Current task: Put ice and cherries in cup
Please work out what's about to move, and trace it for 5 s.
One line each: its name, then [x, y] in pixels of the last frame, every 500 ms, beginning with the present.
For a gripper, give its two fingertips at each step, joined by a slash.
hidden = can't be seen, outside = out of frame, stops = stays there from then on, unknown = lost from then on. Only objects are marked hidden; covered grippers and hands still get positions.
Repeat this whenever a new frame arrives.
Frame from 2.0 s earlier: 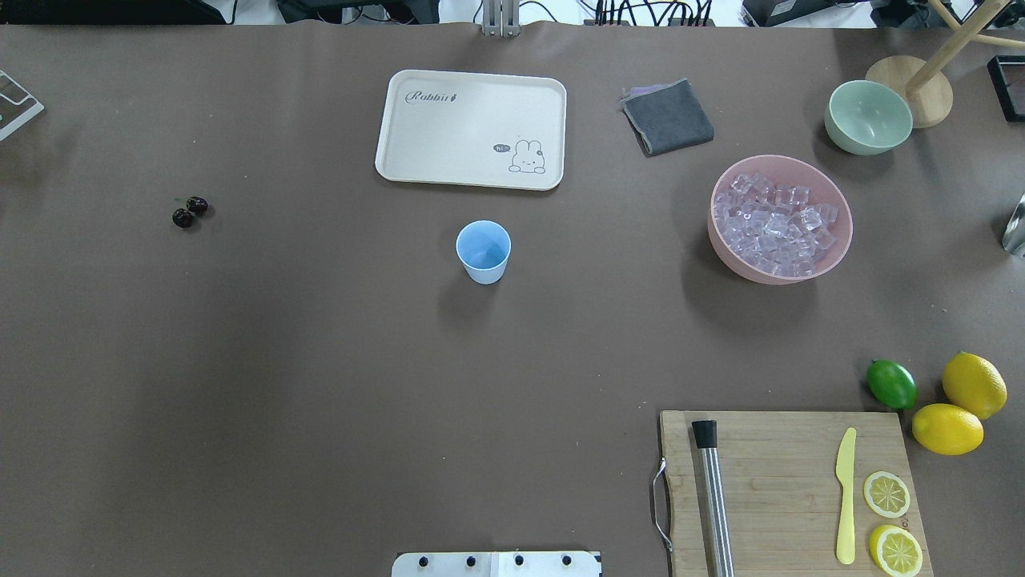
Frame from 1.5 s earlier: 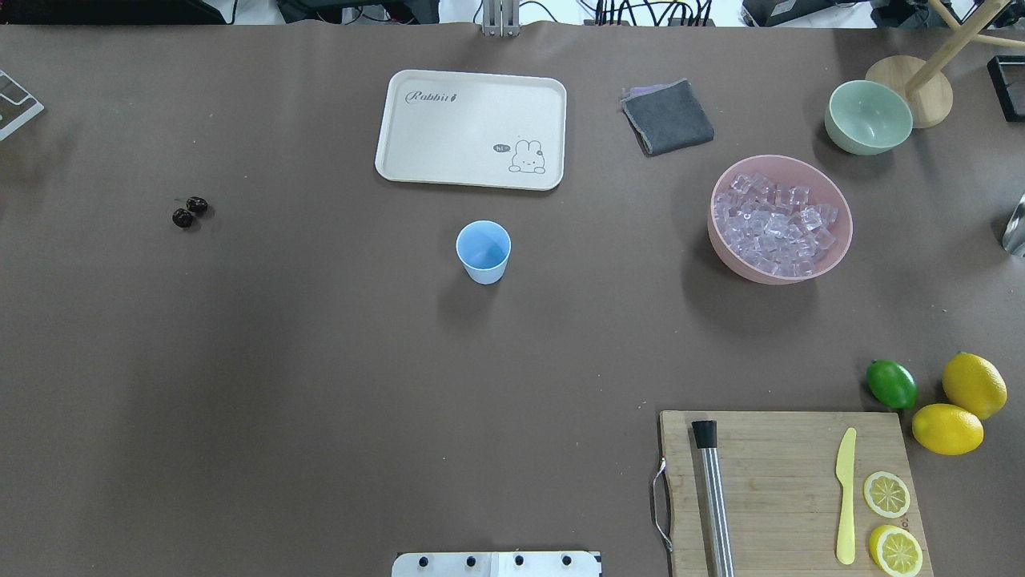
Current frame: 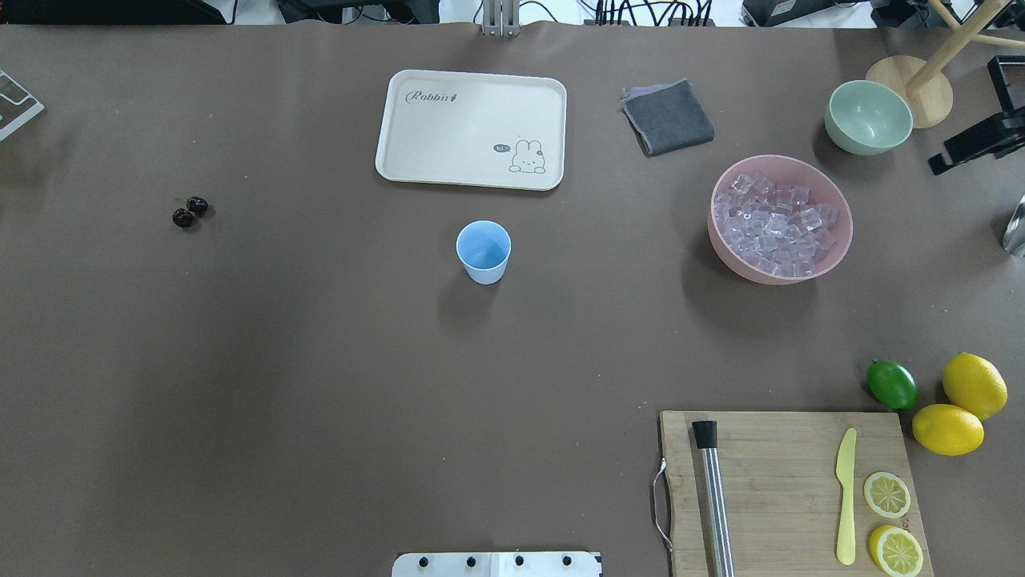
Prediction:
clear ice cube: [766, 234] [766, 234] [766, 234] [766, 234] [766, 234] [766, 234] [766, 234] [766, 234] [767, 234] [764, 228] [760, 205]
robot's right gripper: [931, 170]/[987, 154] [792, 223]/[844, 204] [764, 250]/[809, 228] [752, 236]/[798, 213] [751, 227]/[796, 204] [751, 228]/[796, 206] [751, 235]/[796, 213] [756, 238]/[793, 221] [763, 235]/[781, 227] [760, 229]/[779, 221] [766, 206]/[785, 199]

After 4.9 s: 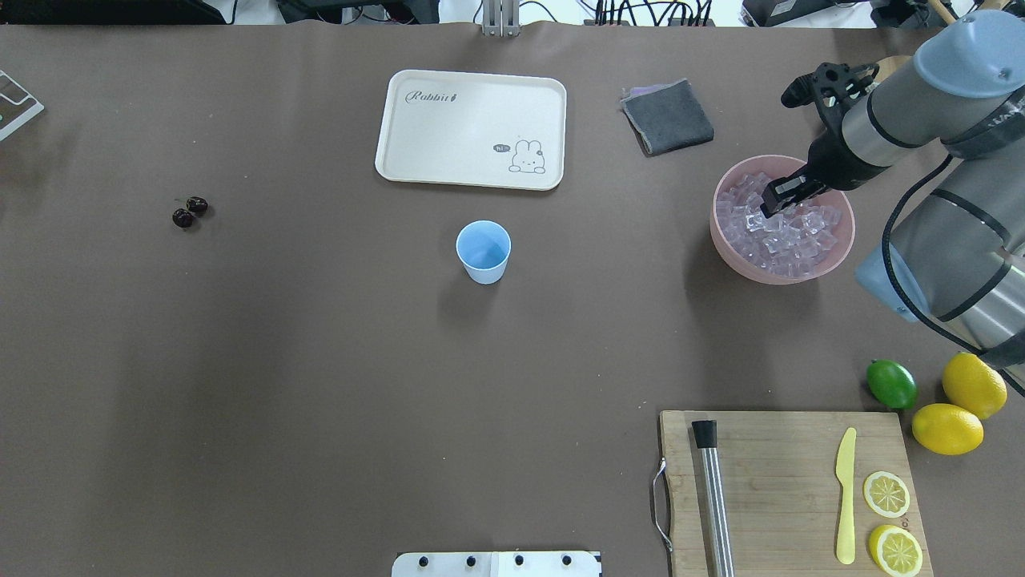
clear ice cube: [770, 210] [715, 184] [586, 211] [484, 237] [481, 246] [479, 255] stops
robot's right gripper: [764, 211]/[784, 203] [708, 183]/[728, 177] [527, 206]/[551, 201] [470, 237]/[493, 232] [467, 239]/[490, 234] [471, 230]/[498, 225] [486, 181]/[543, 170] [639, 153]/[698, 143] [722, 195]/[775, 180] [730, 223]/[780, 205] [745, 215]/[794, 196]

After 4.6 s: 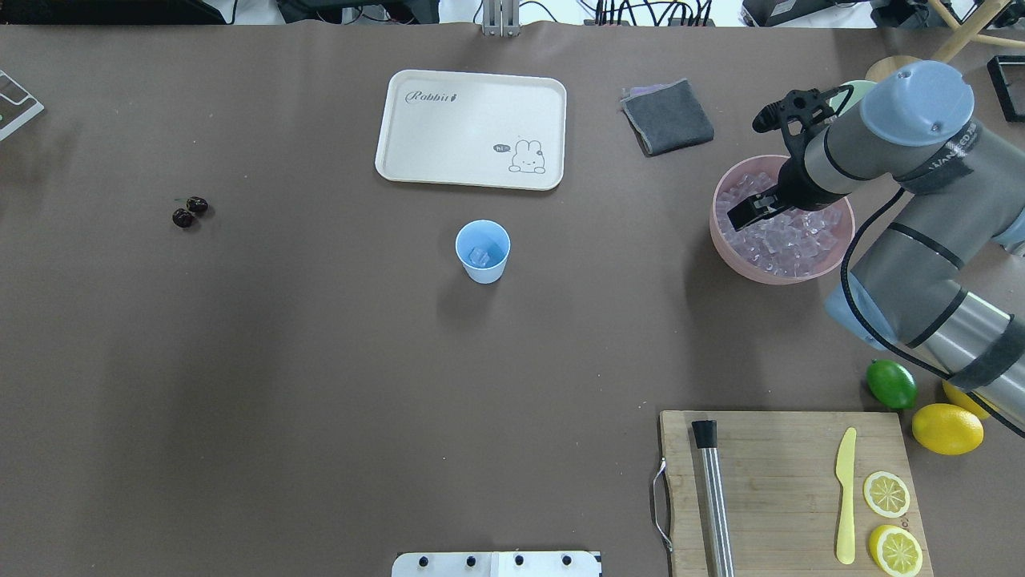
robot's right gripper: [735, 224]/[785, 204] [748, 215]/[796, 196] [745, 215]/[792, 196] [746, 215]/[790, 197] [755, 220]/[799, 203] [756, 224]/[800, 207] [751, 227]/[795, 209] [749, 232]/[791, 215] [756, 230]/[780, 221] [757, 228]/[781, 218] [770, 222]/[795, 212]

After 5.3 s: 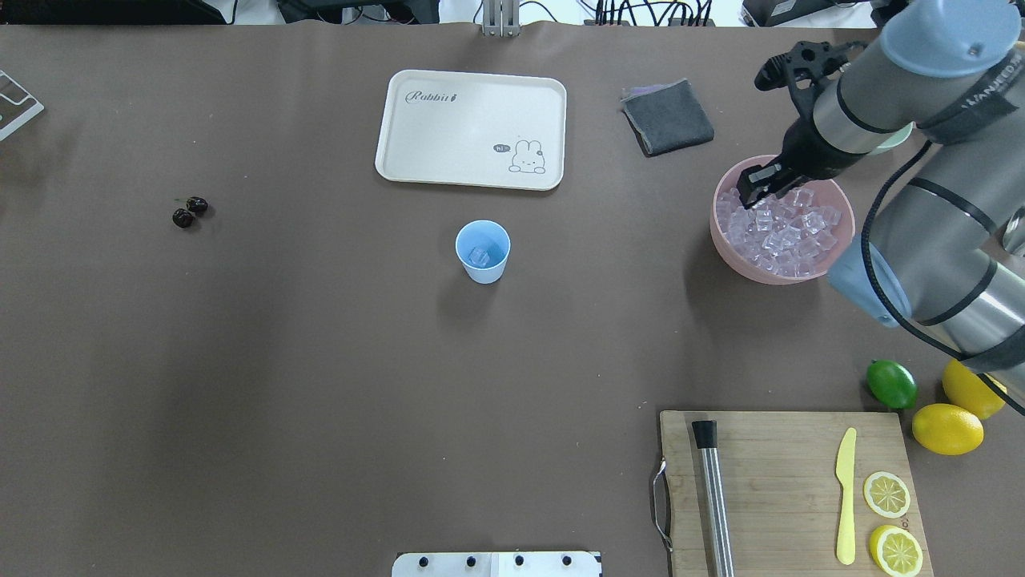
clear ice cube: [751, 202] [594, 180] [484, 198] [463, 224] [470, 233] [480, 247] stops
robot's left gripper: outside outside outside outside outside outside outside outside outside [53, 102]/[107, 118] [98, 132]/[148, 150]
robot's right gripper: [744, 204]/[772, 194] [579, 183]/[611, 177] [461, 198]/[492, 194] [455, 225]/[485, 220] [462, 231]/[493, 226] [467, 237]/[517, 229] [523, 160]/[578, 152] [785, 57]/[835, 45] outside outside outside

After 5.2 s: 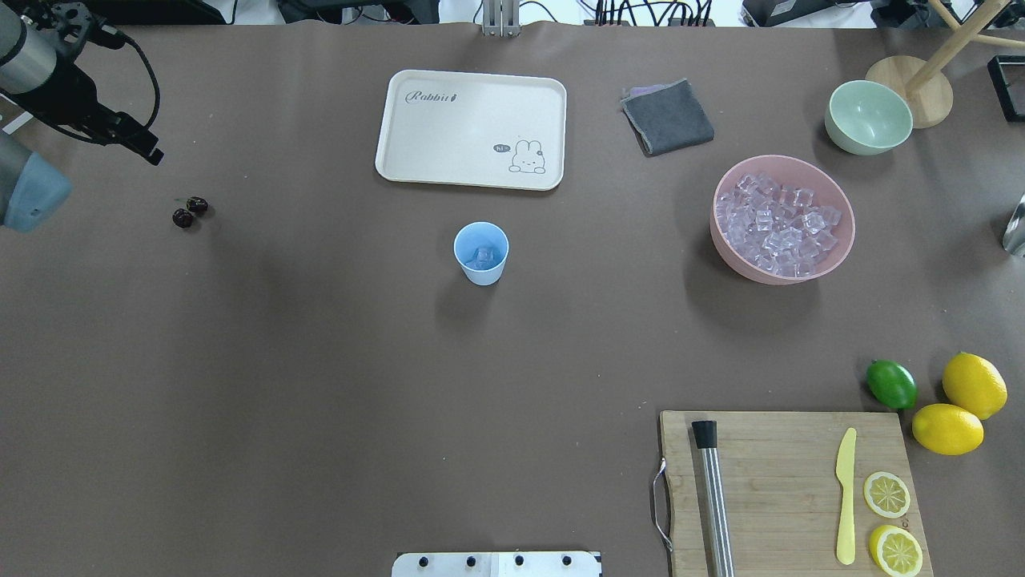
pair of dark cherries: [191, 212] [191, 212] [191, 212] [192, 209] [196, 200] [199, 191] [283, 177] [385, 161] [480, 150] [491, 177] [471, 198]
robot's left gripper: [108, 139]/[156, 158] [144, 169]/[188, 188] [170, 189]/[213, 209] [172, 195]/[210, 212] [181, 201]/[206, 211] [194, 191]/[203, 195] [273, 125]/[282, 127] [410, 118]/[419, 118] [473, 139]/[483, 139] [487, 163]/[497, 164] [454, 188]/[463, 190]

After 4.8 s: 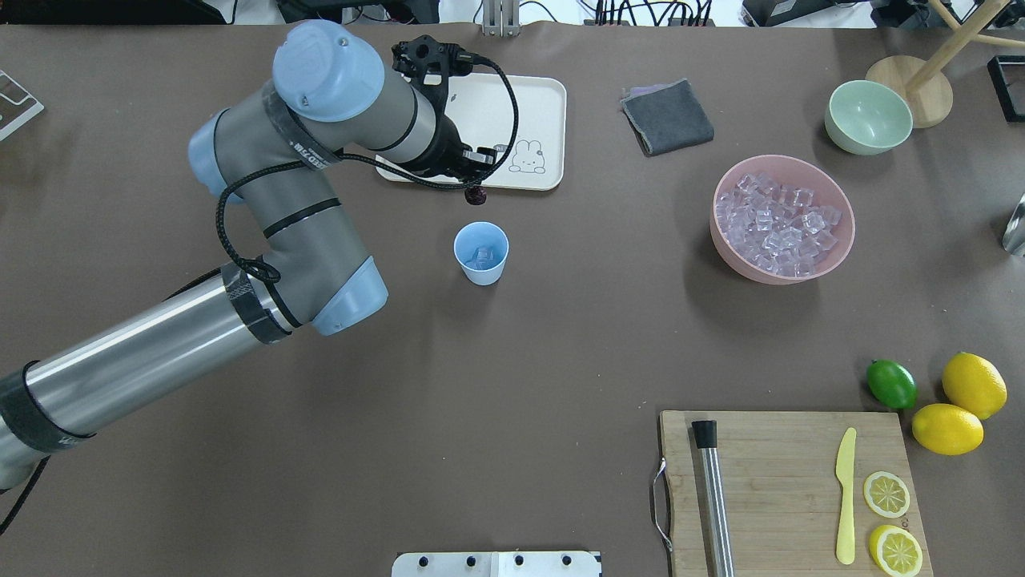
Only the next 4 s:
pair of dark cherries: [476, 188] [465, 210] [476, 228] [481, 250] stops
robot's left gripper: [468, 176]/[478, 177] [456, 197]/[465, 199] [470, 211]/[479, 212] [470, 223]/[486, 225] [409, 174]/[465, 178] [200, 73]/[255, 75] [36, 42]/[96, 52] outside/[5, 66] outside

